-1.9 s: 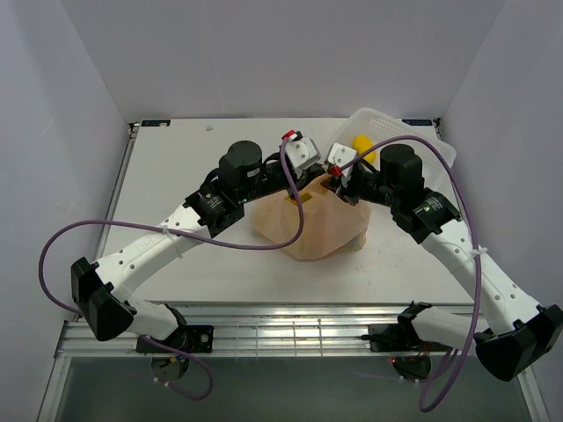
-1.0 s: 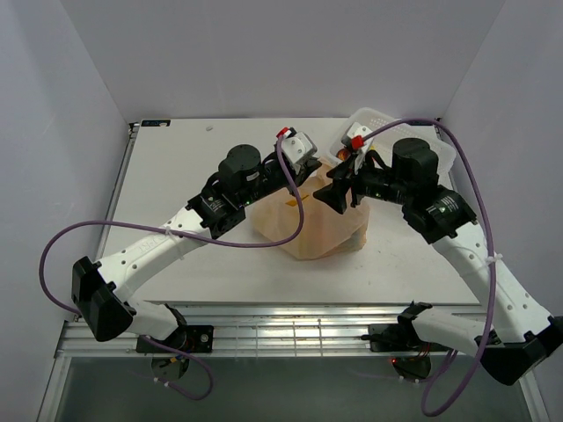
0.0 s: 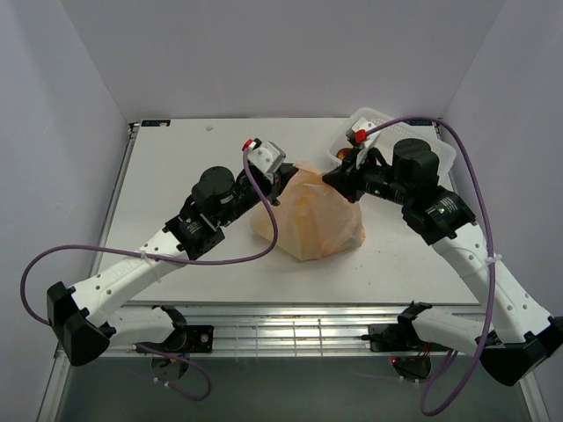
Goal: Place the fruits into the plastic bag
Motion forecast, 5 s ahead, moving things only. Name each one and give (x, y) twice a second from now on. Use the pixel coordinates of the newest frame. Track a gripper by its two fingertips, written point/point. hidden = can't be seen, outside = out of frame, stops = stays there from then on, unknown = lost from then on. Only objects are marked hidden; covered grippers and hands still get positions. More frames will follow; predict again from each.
robot's left gripper: (297, 166)/(297, 166) (294, 169)/(294, 169) (297, 174)/(297, 174) (297, 175)/(297, 175) (296, 205)/(296, 205) (299, 220)/(299, 220) (298, 209)/(298, 209) (300, 215)/(300, 215) (301, 215)/(301, 215) (302, 215)/(302, 215) (280, 199)/(301, 216)
robot's right gripper: (323, 177)/(323, 176) (322, 182)/(326, 177) (320, 186)/(330, 174) (326, 185)/(333, 177) (320, 183)/(321, 182) (318, 190)/(318, 190) (318, 200)/(319, 199) (311, 206)/(329, 184) (302, 198)/(315, 173) (305, 206)/(308, 200) (311, 198)/(311, 198)

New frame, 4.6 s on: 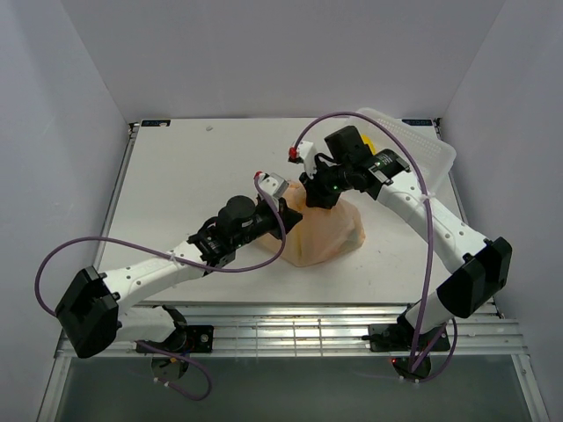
translucent orange plastic bag: (312, 227) (310, 227) (308, 227) (308, 226) (308, 226) (309, 222) (310, 217) stops
robot's left gripper: (301, 215)/(302, 215) (275, 191)/(298, 210) (283, 181)/(302, 206) (295, 190)/(298, 196) (298, 194)/(298, 194) (297, 196)/(297, 196) (295, 184)/(298, 187) (286, 175)/(305, 197) (299, 178)/(313, 198) (309, 182)/(309, 182) (305, 185)/(305, 185)
robot's right gripper: (307, 204)/(307, 204) (311, 196)/(311, 196) (307, 199)/(307, 198) (306, 199)/(306, 199) (301, 204)/(306, 188) (298, 198)/(298, 198) (312, 179)/(313, 179) (320, 178)/(321, 178) (315, 182)/(315, 182) (309, 191)/(316, 183) (300, 194)/(311, 177)

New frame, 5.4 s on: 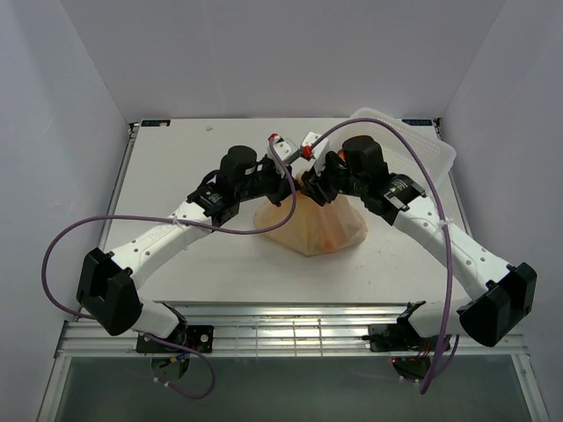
translucent orange plastic bag: (311, 217) (311, 219) (311, 218) (313, 215) (314, 220) (313, 232) (307, 240) (302, 244) (302, 247) (307, 246) (314, 246)
robot's left gripper: (302, 186)/(302, 186) (301, 188)/(301, 188) (291, 176)/(308, 196) (298, 196)/(298, 196) (308, 201)/(308, 201) (316, 225)/(316, 225) (320, 229)/(320, 229) (304, 242)/(315, 249) (287, 208)/(303, 218) (304, 220)/(304, 220) (314, 223)/(314, 223)
robot's right gripper: (300, 191)/(307, 179) (302, 197)/(306, 189) (311, 188)/(311, 188) (312, 184)/(313, 183) (317, 176)/(317, 176) (306, 197)/(306, 197) (301, 197)/(301, 197) (305, 203)/(306, 203) (308, 200)/(308, 199) (310, 195)/(311, 194) (311, 189)/(311, 189)

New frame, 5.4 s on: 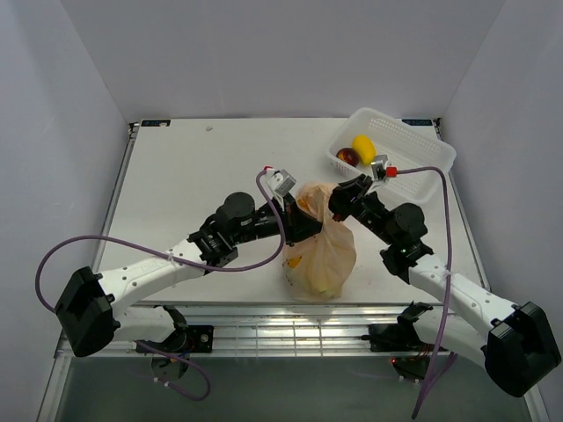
translucent orange plastic bag: (319, 245) (322, 244) (322, 240) (318, 237) (315, 236) (312, 236) (309, 237) stops
robot's left gripper: (326, 229)/(326, 229) (329, 232)/(329, 232) (314, 233)/(323, 239) (294, 226)/(311, 238) (312, 198)/(330, 201) (308, 191)/(322, 190) (302, 186)/(312, 184) (310, 191)/(318, 190) (312, 189)/(312, 189) (308, 192)/(308, 192) (306, 198)/(306, 198)
robot's right gripper: (311, 184)/(311, 184) (313, 182)/(314, 182) (320, 184)/(320, 184) (320, 177)/(320, 177) (318, 179)/(318, 179) (318, 180)/(318, 180) (316, 182)/(316, 182) (315, 181)/(316, 181) (314, 185)/(314, 184) (312, 186)/(312, 186) (312, 194)/(313, 194)

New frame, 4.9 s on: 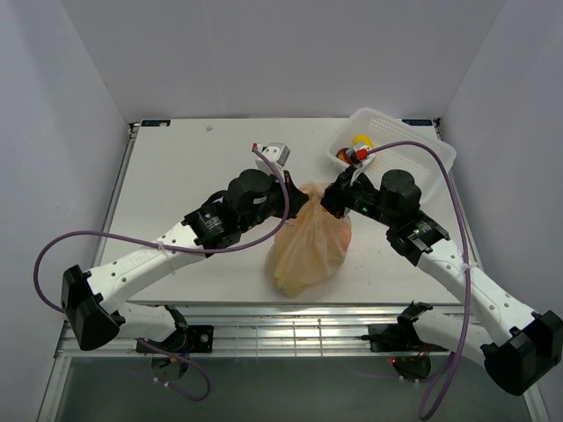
translucent orange plastic bag: (311, 240) (307, 247) (307, 249) (306, 248) (307, 247) (307, 247) (308, 246) (306, 247) (302, 249) (298, 247) (298, 246)
robot's left gripper: (305, 196)/(305, 196) (306, 204)/(306, 204) (307, 208)/(307, 208) (307, 209)/(307, 209) (306, 210)/(306, 210) (307, 210)/(307, 210) (308, 211)/(308, 211) (308, 213)/(308, 213) (285, 210)/(285, 210) (288, 213)/(288, 213) (292, 216)/(292, 216)
robot's right gripper: (312, 192)/(312, 192) (316, 205)/(322, 201) (326, 212)/(343, 201) (336, 242)/(350, 225) (325, 251)/(337, 242) (327, 227)/(341, 218) (328, 218)/(341, 209) (334, 212)/(334, 212) (337, 232)/(337, 232) (321, 241)/(323, 239) (314, 227)/(325, 218)

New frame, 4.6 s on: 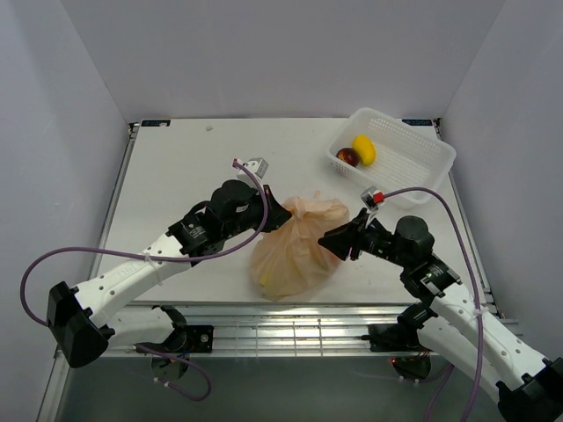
robot's right gripper: (318, 239)/(324, 233) (313, 223)/(324, 213) (313, 215)/(320, 208) (316, 217)/(316, 216) (320, 229)/(320, 229) (319, 237)/(319, 237) (321, 225)/(327, 220) (319, 212)/(325, 205) (313, 210)/(316, 207) (314, 222)/(314, 222) (299, 238)/(299, 238)

